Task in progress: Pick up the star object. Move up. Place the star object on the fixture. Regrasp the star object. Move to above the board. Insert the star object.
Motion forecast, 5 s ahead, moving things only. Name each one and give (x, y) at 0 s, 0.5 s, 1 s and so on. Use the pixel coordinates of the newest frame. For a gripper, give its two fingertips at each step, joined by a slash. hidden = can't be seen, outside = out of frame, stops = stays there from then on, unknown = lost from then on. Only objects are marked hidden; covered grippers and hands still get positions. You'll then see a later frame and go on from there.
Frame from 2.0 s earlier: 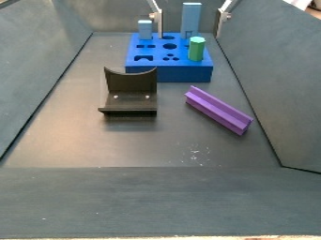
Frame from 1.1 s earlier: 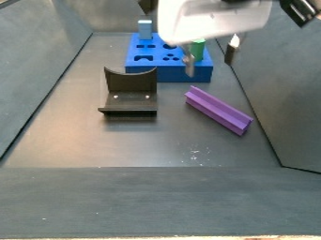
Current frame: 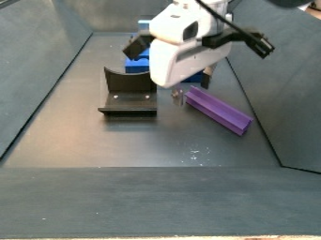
purple star peg: (218, 110) (218, 110) (219, 111) (220, 109) (221, 102) (223, 94) (226, 83) (231, 62) (234, 43) (215, 42) (194, 40)
gripper: (180, 104)/(203, 89) (190, 116)/(209, 100) (196, 112)/(204, 104) (197, 113)/(205, 106) (195, 111)/(203, 103) (197, 97)/(206, 90) (199, 83)/(208, 76) (202, 66)/(211, 59) (206, 42)/(217, 36) (191, 39)/(205, 36) (171, 41)/(188, 40)

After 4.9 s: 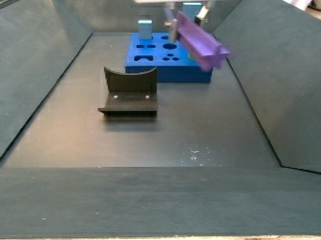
purple star peg: (200, 41) (172, 39) (149, 33) (140, 27) (137, 30) (134, 32) (132, 44) (131, 65) (130, 74) stops
gripper: (175, 40)/(192, 39) (157, 41)/(175, 42) (139, 23)/(157, 25) (130, 18)/(148, 19) (123, 16)/(141, 16) (123, 13)/(141, 13) (124, 28)/(141, 27) (125, 51)/(141, 51) (114, 55)/(150, 55) (110, 33)/(148, 33) (105, 5)/(146, 5)

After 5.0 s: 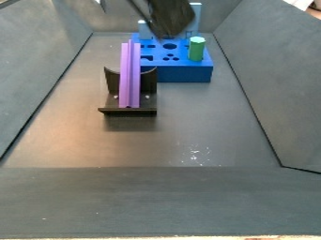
gripper: (105, 5)/(146, 5) outside outside outside outside outside outside outside (109, 25)/(149, 22) (111, 48)/(148, 45) (122, 59)/(138, 58)

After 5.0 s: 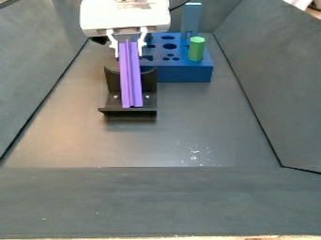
purple star peg: (130, 74) (129, 57) (128, 30) (127, 6) hidden hidden hidden hidden hidden (191, 1) (193, 13)
gripper: (122, 59)/(138, 58) (121, 40)/(139, 40) (120, 9)/(140, 10) outside outside outside outside outside outside outside outside

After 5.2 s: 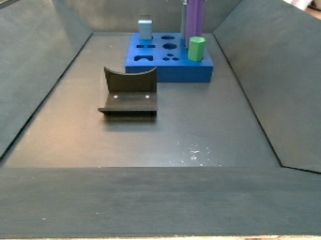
purple star peg: (195, 18) (196, 17) (196, 17) (196, 17) (195, 18) (195, 18) (195, 17) (195, 17) (194, 21) (193, 27) (193, 32)
gripper: (187, 0)/outside (190, 3)/(203, 2) (194, 3)/(205, 2) (194, 3)/(203, 1) (193, 4)/(201, 1) (193, 4)/(201, 2) (193, 4)/(202, 2) (193, 3)/(202, 1) (191, 3)/(200, 2) (194, 7)/(203, 5) (191, 18)/(200, 15)

